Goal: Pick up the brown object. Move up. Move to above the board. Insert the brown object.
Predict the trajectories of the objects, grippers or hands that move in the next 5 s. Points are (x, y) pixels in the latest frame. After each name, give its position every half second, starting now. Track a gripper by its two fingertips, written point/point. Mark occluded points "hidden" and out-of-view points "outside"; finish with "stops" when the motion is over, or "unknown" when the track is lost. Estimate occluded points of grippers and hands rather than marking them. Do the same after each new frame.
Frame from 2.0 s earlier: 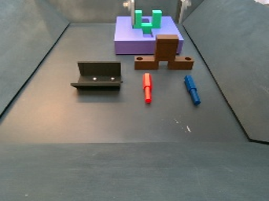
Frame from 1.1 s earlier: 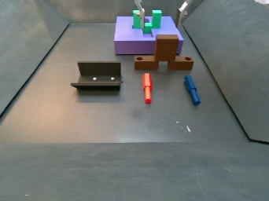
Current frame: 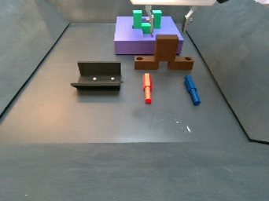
brown T-shaped block: (165, 54) (165, 54) (165, 54) (165, 54) (165, 54) (167, 54) (169, 54) (169, 53) (168, 52) (168, 41) hidden
gripper: (151, 31)/(181, 31) (152, 34)/(181, 35) (153, 38)/(181, 39) (153, 44)/(181, 45) (154, 47)/(182, 48) (155, 48)/(183, 49) (163, 49)/(175, 49) (162, 47)/(174, 47) (161, 46)/(174, 47) (161, 35)/(174, 36) outside

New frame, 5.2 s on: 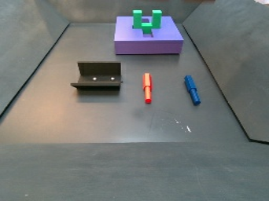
brown T-shaped block: hidden hidden hidden hidden hidden hidden (150, 2) (150, 5) (150, 10) (149, 16) (148, 18)
gripper: outside outside outside outside outside outside outside outside outside (146, 2)/(147, 5) (146, 6)/(147, 10)

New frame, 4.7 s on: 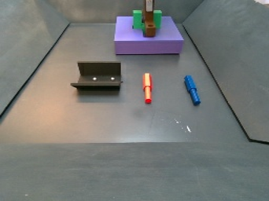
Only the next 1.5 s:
brown T-shaped block: (149, 18) (148, 19) (147, 22) (147, 24)
gripper: (147, 5)/(148, 8) (145, 7)/(145, 10) (145, 10)/(145, 14) (145, 12)/(145, 16)

